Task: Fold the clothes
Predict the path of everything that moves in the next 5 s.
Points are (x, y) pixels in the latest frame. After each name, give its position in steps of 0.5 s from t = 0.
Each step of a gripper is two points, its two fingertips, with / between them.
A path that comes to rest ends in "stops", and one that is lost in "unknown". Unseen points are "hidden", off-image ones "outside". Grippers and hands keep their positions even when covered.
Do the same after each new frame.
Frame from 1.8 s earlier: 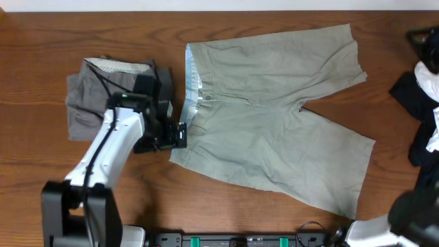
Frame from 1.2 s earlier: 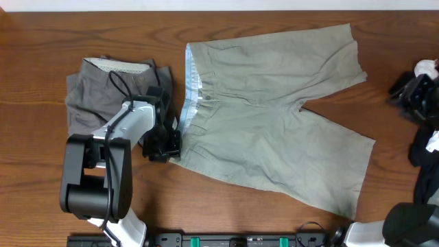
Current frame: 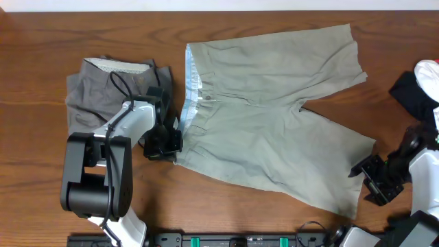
khaki green shorts: (273, 115) (273, 115) (273, 115) (273, 115) (273, 115) (273, 109) (268, 96) (268, 97) (270, 102) stops
robot's left gripper: (174, 160)/(175, 160) (174, 160)/(175, 160) (174, 160)/(175, 160) (175, 160)/(176, 160) (175, 159)/(176, 159) (175, 157)/(176, 157) (170, 140)/(171, 140) (166, 138)/(166, 138) (196, 154)/(205, 154) (220, 180)/(236, 179) (227, 192)/(245, 188)
robot's right gripper: (351, 177)/(365, 197) (338, 190)/(350, 210) (333, 194)/(343, 212) (326, 195)/(340, 215) (331, 209)/(332, 211) (341, 181)/(341, 181) (357, 152)/(357, 152) (376, 108)/(376, 108) (362, 103)/(362, 103) stops

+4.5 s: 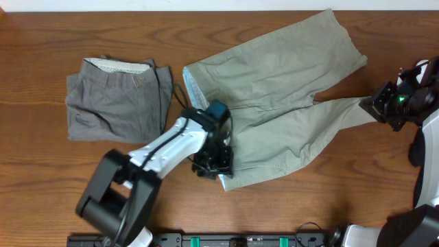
khaki green shorts: (270, 102) (270, 102) (270, 102) (270, 103) (268, 102) (268, 97) (266, 93) (262, 92) stops
robot's left gripper: (220, 180)/(236, 179) (227, 192)/(245, 188) (235, 192)/(236, 192) (219, 189)/(220, 189) (195, 185)/(195, 184) (188, 138)/(189, 138) (184, 99)/(185, 99) (177, 96)/(177, 96) (156, 93)/(181, 92) (175, 104)/(188, 104) (191, 130)/(203, 131)
robot's right gripper: (361, 104)/(361, 104) (362, 101)/(362, 101) (361, 99)/(361, 99) (363, 97)/(363, 97) (370, 83)/(370, 83) (359, 59)/(359, 59) (336, 40)/(336, 40) (321, 46)/(321, 46) (313, 43)/(321, 48) (327, 75)/(327, 75) (328, 82)/(328, 82)

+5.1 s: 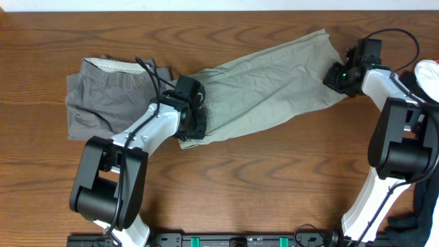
khaki green shorts: (259, 93) (274, 101) (283, 106) (283, 106) (283, 106) (283, 106) (283, 105) (284, 105) (284, 104) (285, 104) (278, 106)
robot's left gripper: (190, 132)/(201, 133) (179, 133)/(192, 134) (194, 85)/(205, 87) (208, 94)/(213, 95) (207, 94)/(213, 95) (212, 93)/(220, 94) (233, 101)/(241, 103) (209, 105)/(218, 107) (191, 102)/(200, 103) (225, 104)/(235, 107) (219, 139)/(226, 141)
robot's right gripper: (330, 85)/(330, 85) (368, 119)/(368, 119) (358, 75)/(358, 75) (286, 86)/(286, 86) (285, 66)/(285, 66) (317, 71)/(317, 71) (275, 100)/(275, 100) (298, 102)/(298, 102) (343, 107)/(344, 108) (335, 112)/(336, 113) (341, 127)/(343, 128)

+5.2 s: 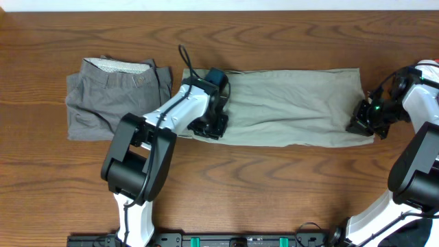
khaki green shorts: (274, 107) (272, 108) (268, 109) (264, 110) (263, 110) (263, 110) (272, 109) (283, 109) (284, 109) (271, 111) (273, 112)
robot's left gripper: (211, 136)/(218, 138) (206, 134)/(214, 136) (196, 132)/(211, 134) (199, 107)/(225, 110) (167, 105)/(197, 99) (167, 111)/(197, 104) (167, 111)/(197, 104) (168, 110)/(197, 101) (179, 109)/(203, 101) (183, 107)/(206, 106) (185, 106)/(206, 106)
robot's right gripper: (348, 129)/(349, 129) (366, 138)/(366, 138) (364, 118)/(364, 118) (326, 112)/(326, 112) (366, 130)/(366, 130) (346, 105)/(346, 105) (352, 116)/(352, 116) (366, 115)/(366, 115) (359, 111)/(362, 114) (342, 110)/(344, 111) (346, 113)/(348, 114)

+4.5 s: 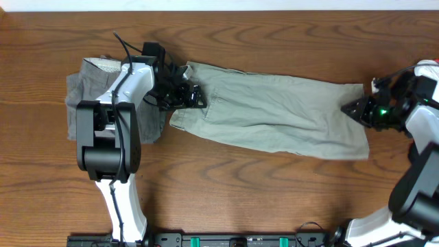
khaki green shorts: (270, 111) (274, 112) (277, 113) (281, 113) (289, 113) (297, 113) (302, 115) (273, 121) (230, 113) (242, 116) (250, 117)
robot's left gripper: (183, 107)/(206, 106) (185, 106)/(206, 106) (185, 108)/(207, 107) (185, 113)/(207, 111) (200, 108)/(219, 106) (216, 110)/(227, 107) (227, 124)/(228, 124) (189, 114)/(189, 114) (178, 90)/(179, 90) (206, 89)/(207, 89) (239, 89)/(240, 89)
robot's right gripper: (343, 108)/(345, 109) (345, 113)/(347, 114) (289, 112)/(290, 112) (307, 120)/(307, 120) (315, 119)/(315, 119) (317, 119)/(317, 119) (320, 119)/(320, 119) (324, 122)/(324, 122) (342, 95)/(342, 95) (337, 101)/(337, 101) (343, 104)/(343, 104)

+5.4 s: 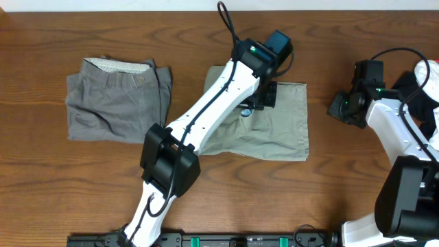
khaki green shorts: (254, 116) (241, 113) (195, 108) (205, 109) (213, 110) (217, 110) (221, 110) (224, 110) (233, 111) (245, 113) (249, 113)
robot's left gripper: (257, 107)/(258, 107) (187, 74)/(188, 74) (152, 62)/(153, 63) (209, 83)/(211, 83) (241, 99)/(244, 100) (245, 105)/(267, 110) (208, 86)/(210, 86) (176, 79)/(186, 78) (173, 80)/(194, 78) (191, 112)/(213, 107) (214, 129)/(230, 122)
robot's right gripper: (338, 112)/(338, 112) (338, 111)/(338, 111) (337, 110)/(337, 110) (337, 110)/(337, 110) (337, 110)/(337, 110) (336, 110)/(336, 110) (279, 104)/(279, 104) (241, 131)/(241, 131) (264, 134)/(264, 134) (284, 134)/(284, 134) (284, 133)/(284, 133)

